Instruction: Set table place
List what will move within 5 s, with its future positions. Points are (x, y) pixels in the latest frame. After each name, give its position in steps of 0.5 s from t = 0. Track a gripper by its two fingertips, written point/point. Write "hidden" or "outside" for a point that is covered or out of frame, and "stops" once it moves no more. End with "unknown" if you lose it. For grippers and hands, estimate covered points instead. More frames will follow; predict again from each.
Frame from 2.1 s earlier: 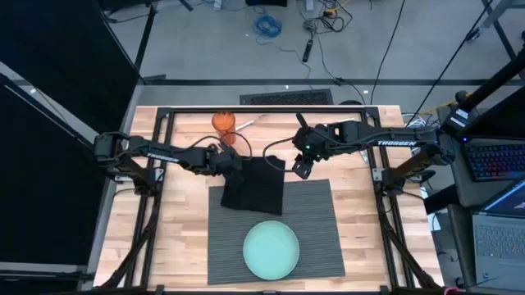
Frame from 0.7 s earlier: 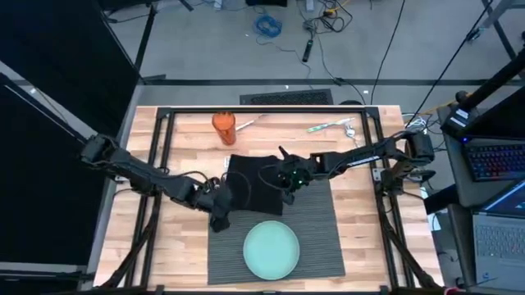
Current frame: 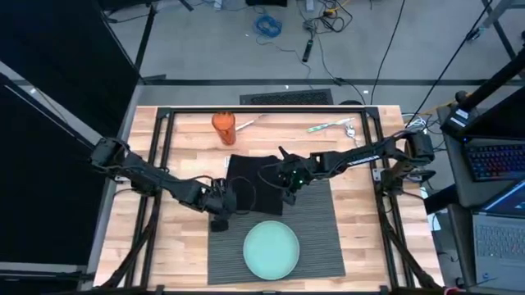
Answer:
left gripper: (231, 211)/(231, 195) (231, 211)/(231, 195) (235, 208)/(234, 200) (235, 206)/(235, 202) (235, 206)/(235, 202) (235, 206)/(235, 202) (233, 205)/(232, 201) (229, 202)/(228, 197) (229, 201)/(227, 195) (228, 200)/(225, 192) (228, 201)/(222, 187)
right gripper: (278, 185)/(276, 168) (278, 185)/(276, 168) (278, 185)/(276, 168) (278, 185)/(276, 168) (278, 185)/(276, 168) (278, 185)/(276, 168) (278, 185)/(276, 168) (278, 185)/(276, 168) (278, 185)/(276, 168) (278, 188)/(275, 172) (276, 196)/(273, 180)

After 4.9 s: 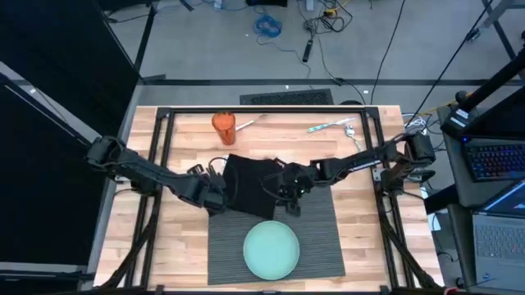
right gripper: (277, 194)/(274, 178) (273, 200)/(271, 184) (271, 203)/(269, 187) (275, 205)/(270, 189) (275, 205)/(270, 189) (273, 206)/(268, 192) (272, 204)/(269, 194) (271, 202)/(269, 197) stops

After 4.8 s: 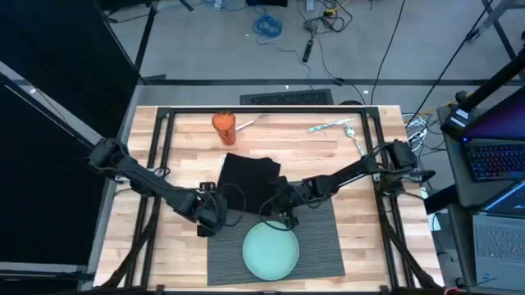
black cloth napkin: (248, 184) (248, 184) (248, 184) (248, 184) (248, 184) (249, 183) (252, 179) (254, 174) (255, 168) (255, 162) (256, 160)
left gripper: (226, 206)/(225, 193) (227, 205)/(226, 192) (227, 204)/(226, 191) (230, 202)/(227, 191) (227, 197)/(226, 194) (229, 195)/(227, 192) (232, 185)/(231, 182) (234, 176)/(233, 173) (235, 167)/(233, 164) (235, 159)/(233, 156) (236, 154)/(233, 152)
right gripper: (269, 200)/(267, 196) (269, 200)/(267, 196) (269, 200)/(267, 196) (269, 200)/(267, 196) (269, 200)/(267, 196) (268, 197)/(267, 193) (272, 192)/(272, 188) (274, 185)/(274, 182) (275, 175)/(276, 172) (276, 166)/(278, 163) (278, 159)/(280, 155)

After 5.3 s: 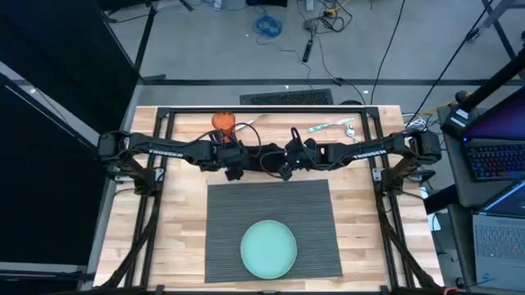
right gripper: (279, 156)/(281, 152) (280, 155)/(282, 150) (281, 157)/(284, 147) (284, 161)/(288, 147) (283, 174)/(285, 160) (278, 183)/(281, 168) (275, 185)/(278, 170) (273, 183)/(276, 172) (273, 179)/(275, 173) (269, 175)/(271, 172) (270, 167)/(271, 163)

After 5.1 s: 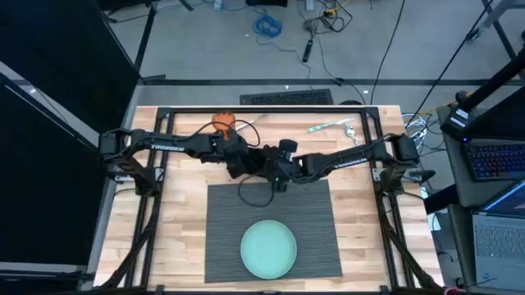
left gripper: (235, 153)/(233, 151) (235, 153)/(233, 151) (236, 154)/(233, 151) (236, 155)/(234, 152) (237, 157)/(235, 153) (236, 157)/(234, 152) (238, 160)/(234, 148) (241, 160)/(237, 146) (246, 166)/(242, 150) (248, 167)/(244, 152) (251, 168)/(246, 153)
right gripper: (270, 165)/(272, 161) (273, 157)/(275, 154) (274, 155)/(276, 152) (275, 152)/(276, 149) (276, 153)/(277, 150) (275, 152)/(276, 149) (274, 157)/(277, 146) stops

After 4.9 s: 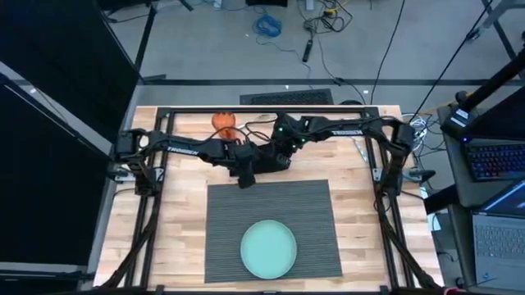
left gripper: (250, 168)/(245, 153) (254, 166)/(249, 153) (257, 161)/(252, 153) (257, 157)/(253, 150) (256, 160)/(253, 150) (253, 164)/(252, 150) (249, 166)/(249, 151) (247, 167)/(246, 152) stops
right gripper: (277, 157)/(280, 144) (277, 156)/(280, 147) (279, 155)/(281, 149) (283, 155)/(284, 149) (286, 155)/(286, 145) (285, 162)/(284, 148) (284, 167)/(281, 151) stops

